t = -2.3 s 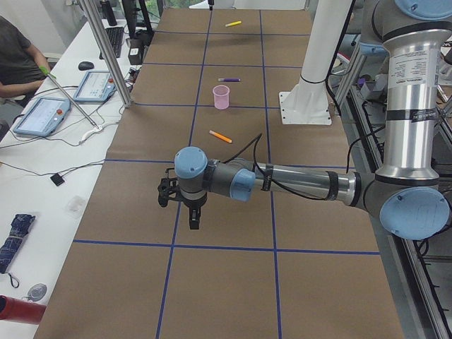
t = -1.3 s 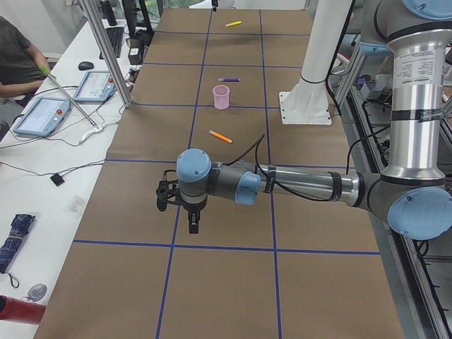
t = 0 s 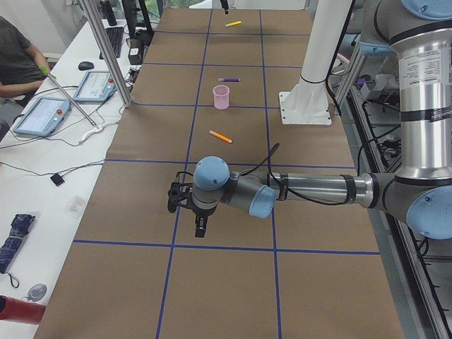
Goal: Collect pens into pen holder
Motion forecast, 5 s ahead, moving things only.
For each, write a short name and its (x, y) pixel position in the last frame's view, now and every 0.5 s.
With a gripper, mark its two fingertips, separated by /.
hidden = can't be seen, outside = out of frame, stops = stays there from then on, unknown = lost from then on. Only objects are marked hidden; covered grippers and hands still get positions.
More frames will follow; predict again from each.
yellow pen: (233, 24) (233, 24) (233, 24) (233, 24) (233, 24) (233, 24) (231, 23) (228, 22) (225, 21) (221, 33) (217, 48)
robot's left gripper: (199, 232)/(202, 207) (198, 231)/(202, 206) (198, 228)/(201, 203) (198, 227)/(201, 202) (198, 226)/(202, 201) (199, 224)/(203, 200) (199, 224)/(203, 200) (199, 224)/(203, 200) (196, 219)/(201, 194) (195, 206)/(201, 183) (197, 183)/(204, 162)
robot's right gripper: (228, 15)/(224, 10) (231, 19)/(228, 13) (233, 22)/(230, 17) (234, 25)/(232, 21) (234, 27)/(231, 23) (234, 27)/(232, 24) (234, 27)/(232, 24) (234, 26)/(233, 26) (226, 24)/(226, 23) (213, 20)/(213, 19) (207, 40)/(208, 39)

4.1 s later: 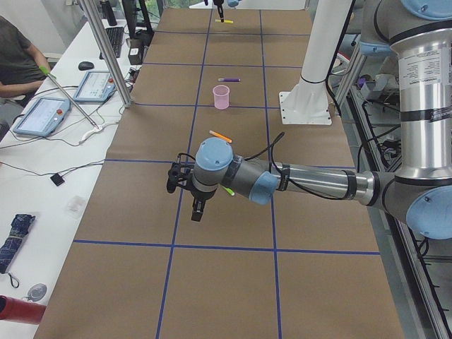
yellow pen: (224, 21) (220, 36) (216, 51) (212, 65) (214, 76) (217, 86) (220, 95) stops
robot's left gripper: (195, 216)/(200, 192) (196, 202)/(202, 179) (197, 181)/(204, 160) (197, 179)/(204, 158) (196, 177)/(204, 157) (196, 176)/(203, 156) (191, 173)/(199, 153) (191, 164)/(202, 149) (192, 172)/(206, 164) (206, 182)/(218, 174) (213, 182)/(226, 171)
robot's right gripper: (224, 23)/(223, 22) (211, 22)/(212, 21) (206, 45)/(208, 44) (209, 66)/(210, 66) (209, 74)/(211, 73) (212, 78)/(213, 77) (213, 79)/(218, 75) (211, 61)/(217, 56) (207, 45)/(212, 39) stops

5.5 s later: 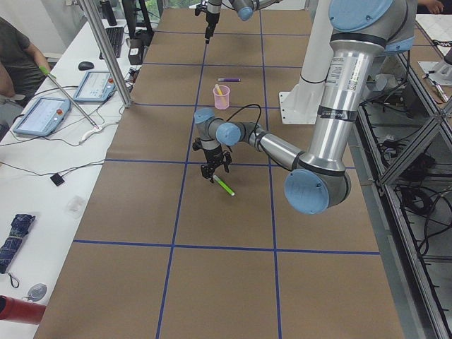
green pen: (224, 185) (224, 185) (224, 184) (224, 181) (224, 177) (222, 153) (219, 121) (217, 89) (220, 90) (222, 92) (223, 94)
robot's left gripper: (213, 183)/(227, 173) (216, 186)/(228, 177) (219, 186)/(227, 180) (221, 186)/(224, 184) (221, 180)/(223, 178) (214, 139)/(216, 137) (213, 93)/(215, 92) (211, 80)/(213, 79) (215, 82)/(217, 80) stops

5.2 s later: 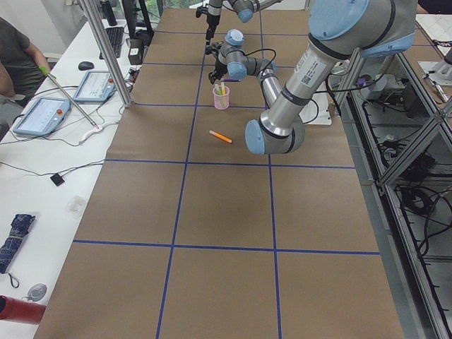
robot's left gripper: (213, 83)/(218, 80) (207, 82)/(214, 75) (203, 95)/(209, 86) (206, 100)/(211, 91) (205, 101)/(211, 92) stops
robot's right gripper: (208, 46)/(212, 39) (209, 49)/(212, 42) (219, 62)/(221, 56) (225, 69)/(228, 62) (230, 75)/(232, 67) (229, 78)/(231, 70) (226, 82)/(228, 74) (225, 83)/(227, 76) (226, 83)/(227, 79) stops

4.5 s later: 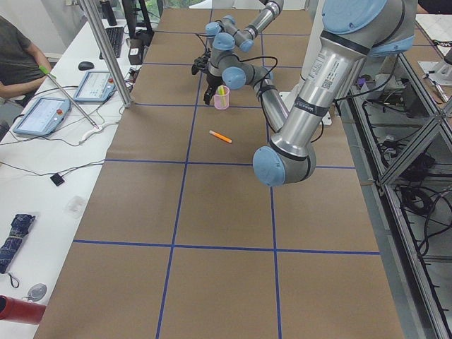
robot's left gripper: (207, 104)/(213, 95) (207, 104)/(213, 95) (207, 104)/(213, 94) (207, 104)/(213, 94) (207, 106)/(213, 97) (207, 119)/(213, 110) (205, 126)/(210, 116) (204, 128)/(210, 118) (204, 129)/(210, 119) (201, 129)/(206, 119) (205, 125)/(211, 117)
robot's right gripper: (226, 83)/(227, 79) (227, 83)/(227, 80) (226, 82)/(227, 80) (219, 75)/(219, 73) (211, 69)/(212, 68) (206, 68)/(208, 67) (207, 75)/(208, 74) (214, 82)/(215, 81) (215, 85)/(218, 83) (212, 78)/(219, 72) (204, 51)/(210, 44)

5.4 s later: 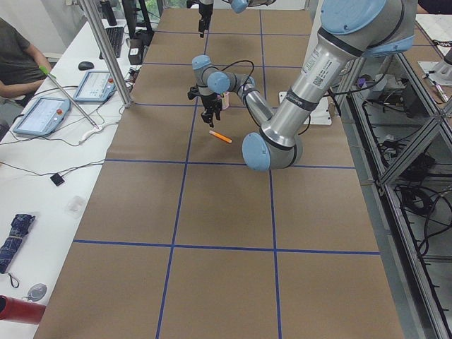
robot's left gripper: (212, 127)/(218, 121) (212, 131)/(219, 125) (211, 135)/(221, 127) (212, 137)/(220, 131) (214, 138)/(221, 132) (214, 138)/(221, 132) (215, 138)/(221, 133) (215, 138)/(221, 134) (216, 139)/(221, 135) (217, 138)/(220, 136) (214, 126)/(216, 124)

